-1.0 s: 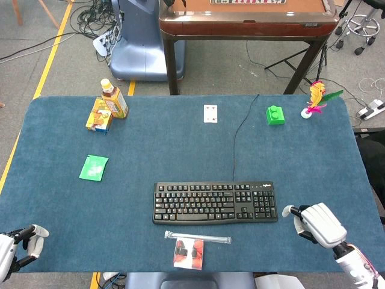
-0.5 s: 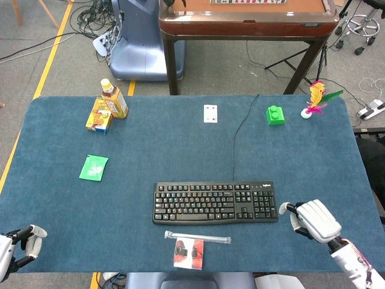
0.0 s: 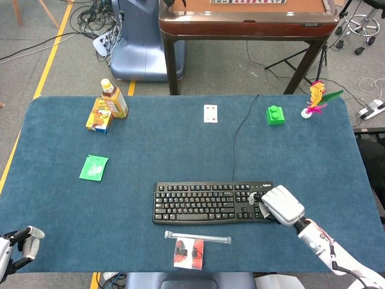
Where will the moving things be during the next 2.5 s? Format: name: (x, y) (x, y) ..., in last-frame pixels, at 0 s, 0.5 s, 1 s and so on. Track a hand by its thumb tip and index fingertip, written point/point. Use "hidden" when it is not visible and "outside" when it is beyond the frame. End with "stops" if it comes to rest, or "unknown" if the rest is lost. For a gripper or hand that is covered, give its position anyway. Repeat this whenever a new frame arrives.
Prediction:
left robot hand: (32, 258)/(43, 237) (29, 257)/(40, 235) (27, 256)/(37, 235) stops
right robot hand: (266, 216)/(251, 203) (243, 207)/(232, 196) (230, 207)/(220, 197) (229, 207)/(219, 197) stops

